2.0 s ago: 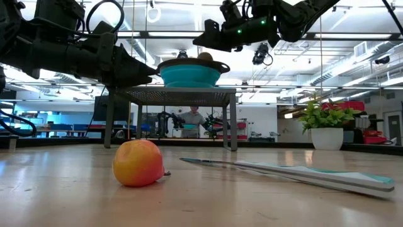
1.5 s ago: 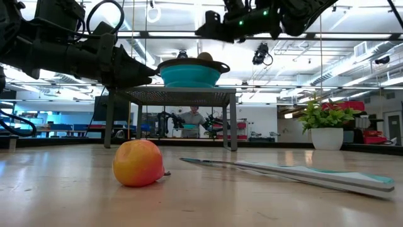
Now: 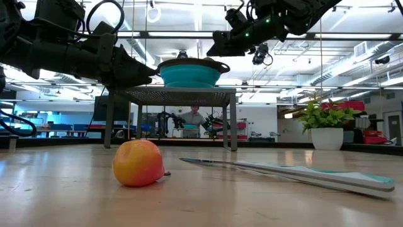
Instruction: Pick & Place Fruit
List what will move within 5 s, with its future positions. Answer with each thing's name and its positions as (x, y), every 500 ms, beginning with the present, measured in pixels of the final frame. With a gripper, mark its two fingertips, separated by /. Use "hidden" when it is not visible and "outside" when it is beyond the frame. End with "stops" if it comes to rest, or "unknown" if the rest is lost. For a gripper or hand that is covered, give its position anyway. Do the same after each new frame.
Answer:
robot's left gripper: (152, 80)/(155, 73) (152, 81)/(155, 74) (151, 82)/(155, 75) (151, 82)/(155, 75) (151, 82)/(155, 75) (152, 79)/(155, 72) (151, 81)/(155, 74) (151, 83)/(155, 75) (149, 86)/(150, 74) (142, 83)/(144, 70) (132, 75)/(127, 55)
robot's right gripper: (207, 55)/(219, 55) (203, 52)/(216, 52) (206, 60)/(218, 58) (204, 51)/(216, 50) (208, 40)/(215, 45) (243, 85)/(241, 90) (238, 89)/(239, 97) (243, 94)/(242, 99) (239, 89)/(237, 91) (236, 83)/(233, 85) (238, 77)/(233, 84)

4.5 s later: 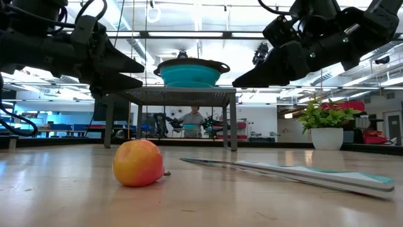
robot's left gripper: (142, 83)/(144, 70) (132, 75)/(127, 55) (110, 78)/(98, 56) outside outside outside outside outside outside outside outside

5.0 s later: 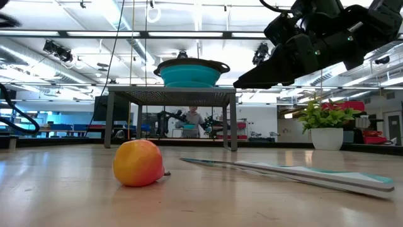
yellow lemon: hidden (89, 64) (141, 36) hidden hidden hidden hidden hidden hidden hidden hidden
robot's left gripper: outside (7, 104)/outside (159, 30)/(168, 24) (177, 36)/(187, 35) (181, 44)/(190, 41) (183, 56)/(195, 56) (183, 56)/(197, 55) (191, 21)/(203, 14) (191, 9)/outside (164, 26)/(175, 11) (158, 41)/(169, 29)
robot's right gripper: (240, 81)/(234, 86) (239, 82)/(234, 86) (239, 81)/(235, 88) (242, 89)/(238, 96) (242, 87)/(239, 97) (243, 87)/(241, 97) (243, 97)/(243, 107) (244, 97)/(243, 107) (245, 99)/(242, 104) (234, 87)/(233, 90) (233, 86)/(232, 90)

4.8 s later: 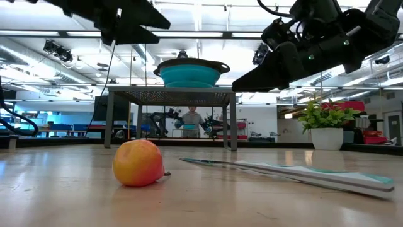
robot's left gripper: (159, 40)/(170, 26) (161, 44)/(171, 33) (172, 50)/(179, 33) (172, 51)/(178, 32) (197, 62)/(205, 41) (203, 78)/(208, 54) (185, 57)/(191, 4) (184, 95)/(199, 54) (162, 139)/(170, 134) (152, 168)/(160, 178) (153, 168)/(160, 177)
robot's right gripper: (233, 86)/(232, 89) (234, 87)/(233, 92) (235, 91)/(235, 96) (235, 92)/(235, 96) (234, 92)/(235, 95) (235, 94)/(235, 97) (239, 99)/(237, 101) (247, 102)/(241, 107) (264, 100)/(252, 111) (267, 100)/(255, 110) (267, 101)/(255, 110)

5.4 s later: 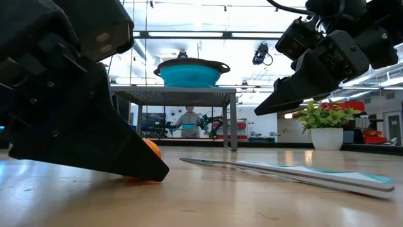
red-yellow peach: (138, 160) (151, 117) (161, 83) hidden (190, 27) hidden hidden hidden hidden hidden hidden
robot's left gripper: (153, 171)/(158, 177) (153, 168)/(155, 173) (195, 63)/(202, 55) (208, 1)/outside (193, 40)/(201, 38) (189, 56)/(200, 53) (194, 27)/(206, 19) (179, 22)/(190, 3) (182, 63)/(195, 50) (193, 68)/(207, 58) (195, 70)/(208, 60)
robot's right gripper: (269, 104)/(257, 113) (269, 104)/(257, 113) (269, 103)/(257, 113) (269, 103)/(257, 113) (270, 106)/(258, 115) (271, 107)/(259, 116) (277, 112)/(263, 120) (282, 90)/(261, 101) (378, 60)/(307, 88) outside outside

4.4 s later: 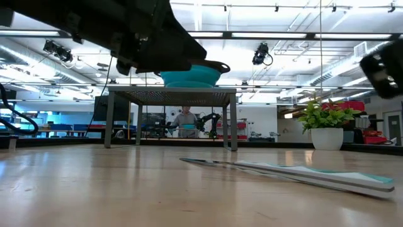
robot's left gripper: (190, 66)/(204, 55) (195, 70)/(208, 60) (195, 72)/(208, 62) (194, 75)/(208, 66) (192, 80)/(206, 72) stops
robot's right gripper: outside outside outside outside outside outside outside outside outside (365, 51)/(348, 56) (237, 33)/(241, 37)

